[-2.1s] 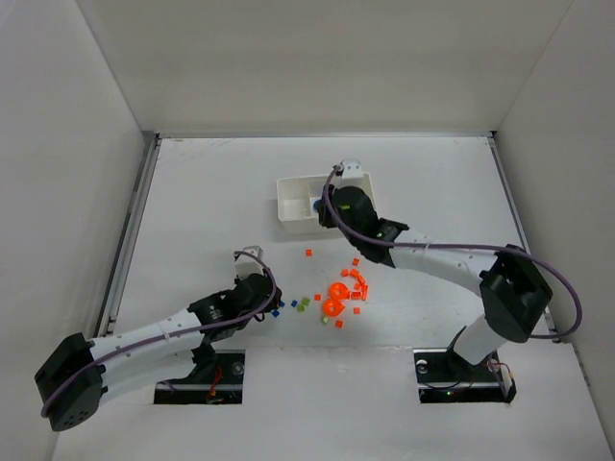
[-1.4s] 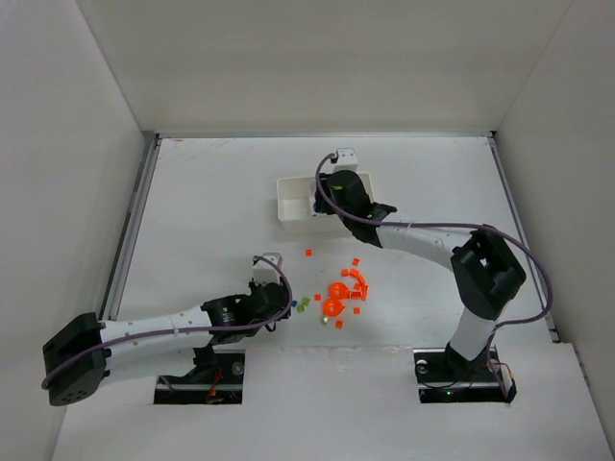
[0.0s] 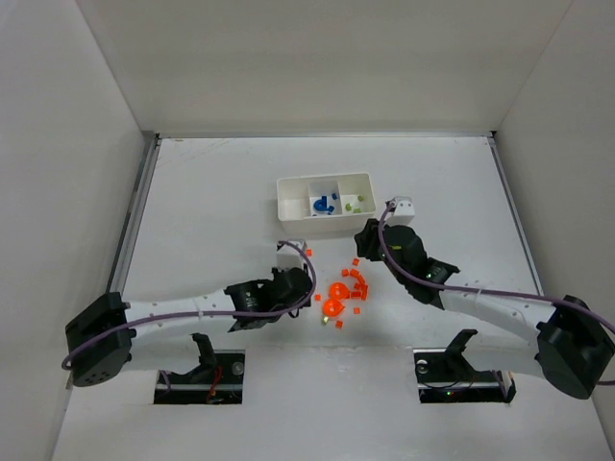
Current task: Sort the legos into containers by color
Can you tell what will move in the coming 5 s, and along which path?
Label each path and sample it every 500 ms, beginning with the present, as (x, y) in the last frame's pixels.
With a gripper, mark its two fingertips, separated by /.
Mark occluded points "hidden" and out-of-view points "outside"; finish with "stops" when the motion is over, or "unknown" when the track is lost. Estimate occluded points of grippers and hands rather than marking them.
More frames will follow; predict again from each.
small green lego: hidden (306, 301) (306, 301) (306, 301) hidden hidden hidden hidden hidden (356, 208) (356, 208)
robot's left gripper: (305, 286)/(311, 287) (344, 200)/(350, 200) (340, 196)/(353, 196) (278, 246)/(290, 244) (260, 281)/(271, 279) (263, 301)/(274, 299) (268, 303)/(279, 301) (268, 307)/(280, 305) (269, 312)/(281, 312) (273, 311)/(283, 310) (277, 309)/(283, 308)
robot's right gripper: (356, 235)/(370, 235) (376, 244)/(382, 244) (361, 247)/(371, 248) (302, 290)/(310, 285) (303, 300)/(312, 294) (305, 301)/(309, 298) (329, 246)/(333, 245) (349, 193)/(361, 194) (344, 207)/(359, 207) (340, 230)/(355, 228) (341, 233)/(356, 231)

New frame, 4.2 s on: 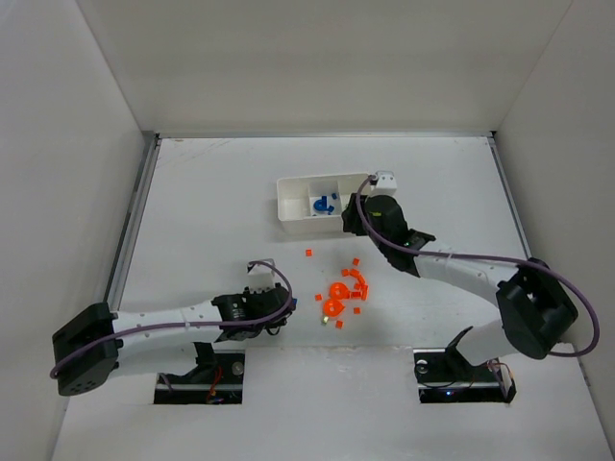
small green lego: (325, 319) (325, 319) (325, 319) (325, 319) (325, 319) (325, 319) hidden hidden hidden hidden (360, 202)
robot's left gripper: (270, 313)/(282, 312) (275, 309)/(284, 307) (275, 311)/(281, 310) (289, 249)/(294, 247) (318, 195)/(326, 193) (300, 207)/(312, 205) (269, 246)/(280, 243) (265, 278)/(277, 276) (265, 283)/(275, 281) (262, 292)/(272, 288) (264, 297)/(271, 293)
robot's right gripper: (343, 213)/(358, 213) (340, 232)/(355, 230) (341, 232)/(356, 230) (349, 236)/(363, 235) (337, 278)/(346, 275) (321, 320)/(335, 313) (316, 322)/(323, 319) (318, 309)/(321, 308) (342, 203)/(345, 203) (350, 193)/(362, 195) (345, 231)/(357, 230)

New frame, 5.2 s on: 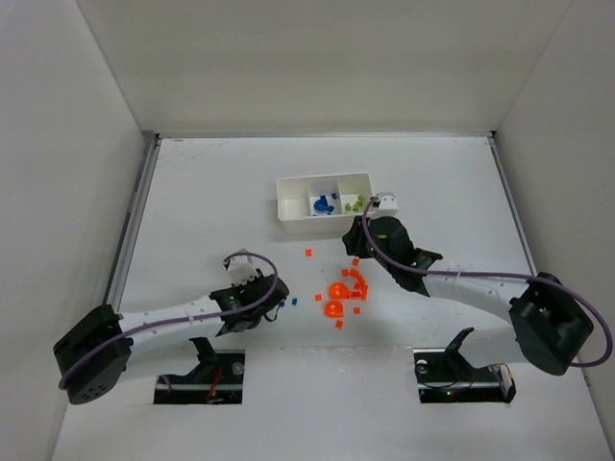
small square orange lego: (308, 253) (308, 253) hidden hidden (308, 253) (308, 253) hidden hidden hidden hidden (292, 208)
robot's left gripper: (264, 296)/(271, 293) (271, 300)/(275, 299) (283, 271)/(286, 269) (325, 195)/(331, 195) (316, 202)/(325, 201) (278, 251)/(287, 250) (261, 272)/(270, 270) (267, 284)/(276, 282) (274, 293)/(284, 293) (273, 296)/(284, 296) (277, 300)/(286, 300)
robot's right gripper: (344, 236)/(356, 236) (346, 233)/(357, 232) (347, 234)/(359, 234) (352, 234)/(363, 234) (349, 240)/(354, 239) (311, 258)/(325, 255) (306, 255)/(315, 253) (308, 254)/(311, 254) (302, 229)/(306, 228) (299, 203)/(309, 201) (311, 221)/(322, 219)

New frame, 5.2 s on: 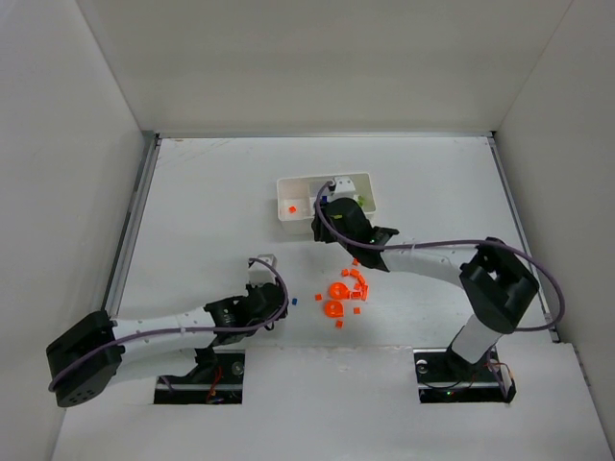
round orange lego piece: (333, 309) (333, 309) (333, 309) (333, 309) (333, 309) (333, 309) (333, 309) (333, 309) (329, 283) (314, 226) (298, 204)
robot's left gripper: (278, 299)/(286, 299) (279, 300)/(286, 300) (280, 299)/(284, 299) (284, 262)/(288, 261) (316, 196)/(320, 195) (324, 196)/(333, 195) (309, 239)/(318, 239) (288, 269)/(298, 269) (285, 283)/(295, 283) (283, 289)/(293, 290) (286, 291)/(296, 292)
robot's right gripper: (313, 223)/(324, 222) (330, 222)/(341, 220) (349, 226)/(361, 225) (355, 223)/(365, 224) (358, 233)/(366, 233) (341, 291)/(352, 288) (340, 314)/(349, 311) (336, 306)/(338, 306) (333, 274)/(334, 274) (311, 201)/(312, 201) (300, 194)/(308, 194)

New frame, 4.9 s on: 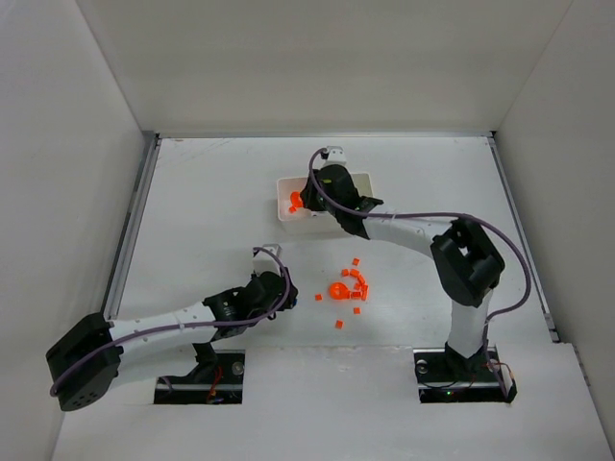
round orange lego piece: (298, 200) (297, 215) (297, 215) hidden hidden hidden (297, 215) stops
robot's left gripper: (286, 289)/(296, 289) (287, 296)/(297, 298) (299, 300)/(306, 301) (300, 287)/(304, 288) (325, 200)/(331, 199) (322, 204)/(333, 205) (304, 263)/(315, 264) (304, 279)/(314, 281) (295, 272)/(306, 274) (283, 269)/(294, 269) (288, 285)/(299, 286)
robot's right gripper: (302, 194)/(307, 194) (313, 199)/(322, 198) (337, 228)/(345, 228) (357, 237)/(365, 237) (363, 248)/(369, 248) (360, 255)/(367, 255) (347, 264)/(359, 264) (345, 266)/(355, 266) (333, 262)/(346, 262) (331, 261)/(343, 261) (337, 266)/(343, 266)

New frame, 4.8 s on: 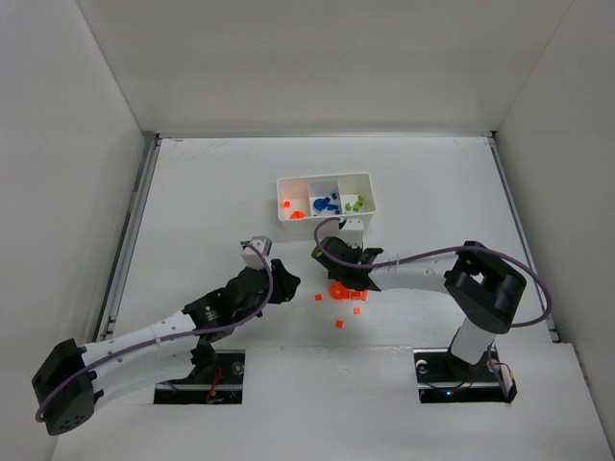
robot's left gripper: (287, 277)/(298, 278) (289, 288)/(300, 290) (296, 283)/(307, 285) (290, 279)/(301, 280) (288, 279)/(299, 280) (284, 276)/(294, 277) (301, 283)/(312, 284) (314, 269)/(326, 270) (328, 276)/(338, 277) (332, 284)/(338, 285) (333, 279)/(336, 280)
robot's right gripper: (337, 266)/(347, 266) (338, 267)/(342, 267) (336, 202)/(340, 202) (299, 193)/(303, 193) (294, 193)/(298, 193) (292, 198)/(303, 198) (301, 195)/(317, 195) (356, 241)/(360, 241) (367, 285)/(379, 286) (364, 298)/(375, 299) (351, 315)/(363, 313)

